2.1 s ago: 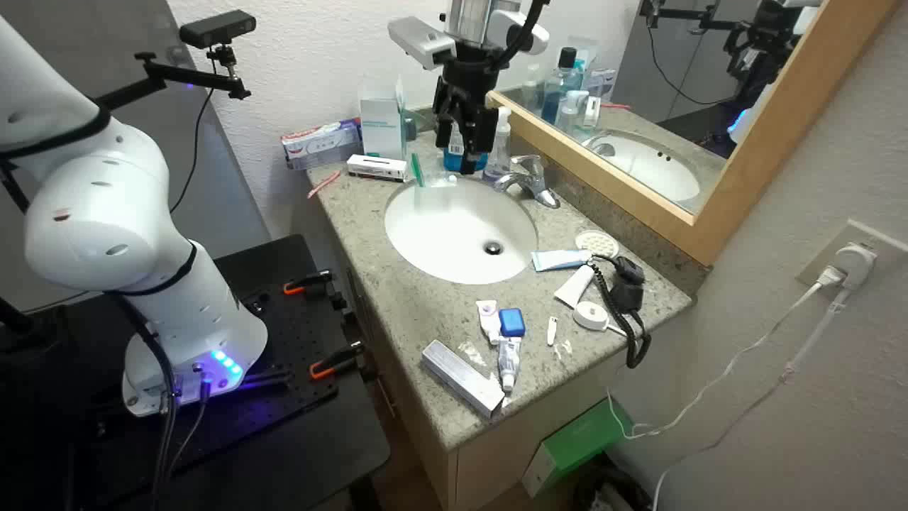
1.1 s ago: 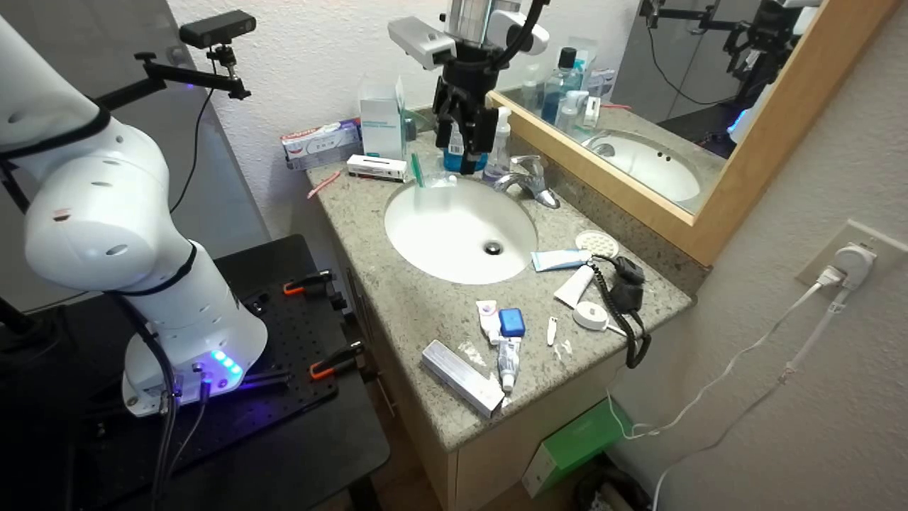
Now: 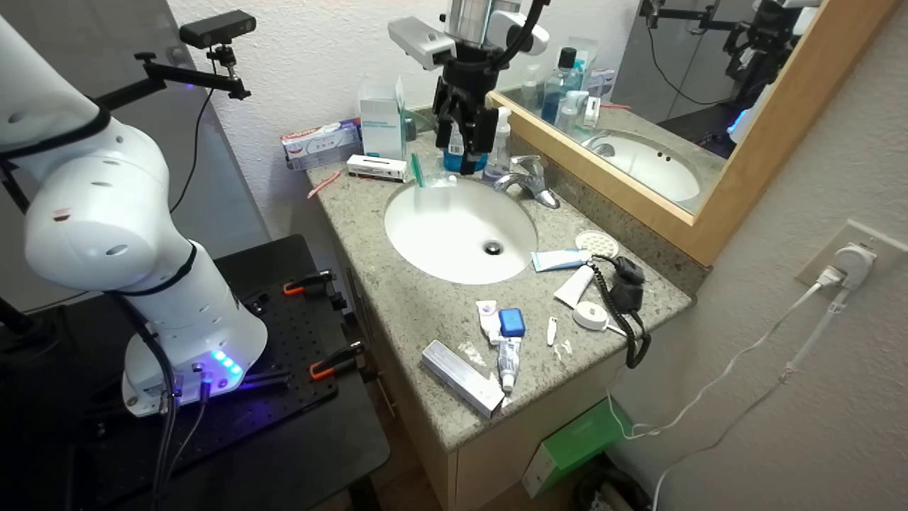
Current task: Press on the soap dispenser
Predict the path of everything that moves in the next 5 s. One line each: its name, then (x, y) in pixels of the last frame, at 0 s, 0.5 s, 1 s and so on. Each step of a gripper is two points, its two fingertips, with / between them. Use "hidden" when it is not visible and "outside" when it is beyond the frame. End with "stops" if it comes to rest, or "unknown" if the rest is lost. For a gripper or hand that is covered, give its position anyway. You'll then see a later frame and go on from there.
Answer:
gripper: (468, 173)/(444, 148) (481, 166)/(455, 143) (502, 138)/(472, 118) (517, 103)/(485, 86) (534, 89)/(503, 74) (525, 75)/(513, 70) (515, 62)/(515, 62) (510, 53)/(509, 53) (507, 48)/(507, 48) (502, 48)/(502, 48) (499, 53)/(499, 53)

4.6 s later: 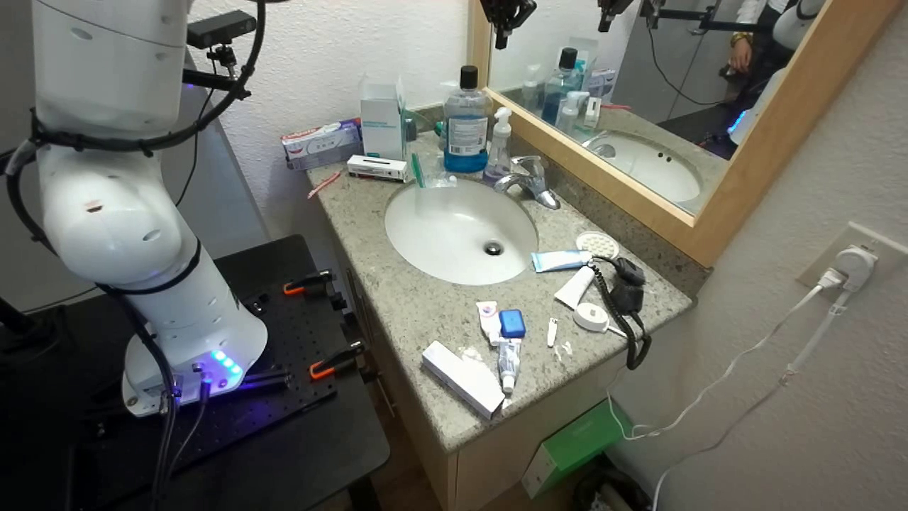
gripper: (501, 48)/(501, 48) (499, 56)/(499, 56) (500, 64)/(500, 64) (499, 73)/(499, 73) (499, 80)/(499, 80) (499, 83)/(499, 83) (499, 83)/(499, 82) (499, 84)/(499, 84) (497, 99)/(497, 99) (494, 110)/(494, 110) (496, 108)/(496, 108)

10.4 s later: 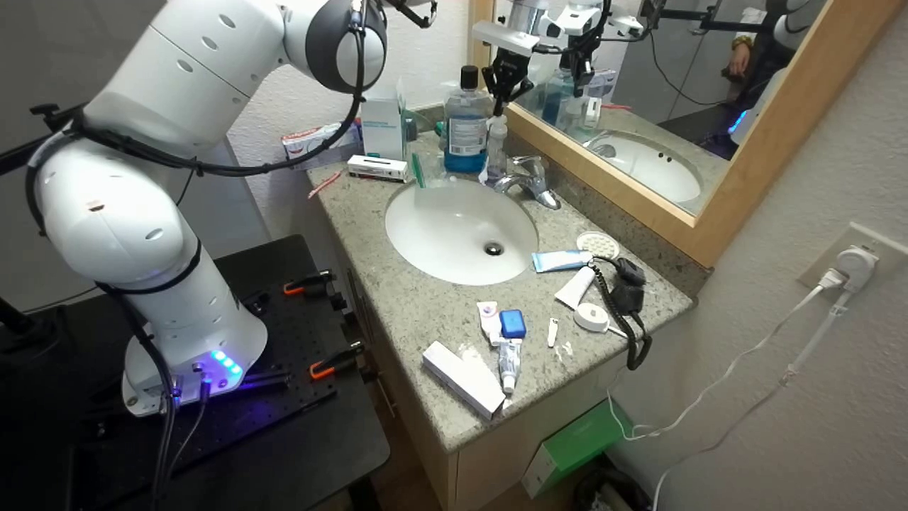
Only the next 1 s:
gripper: (498, 115)/(497, 115) (512, 86)/(512, 85) (522, 79)/(513, 76)

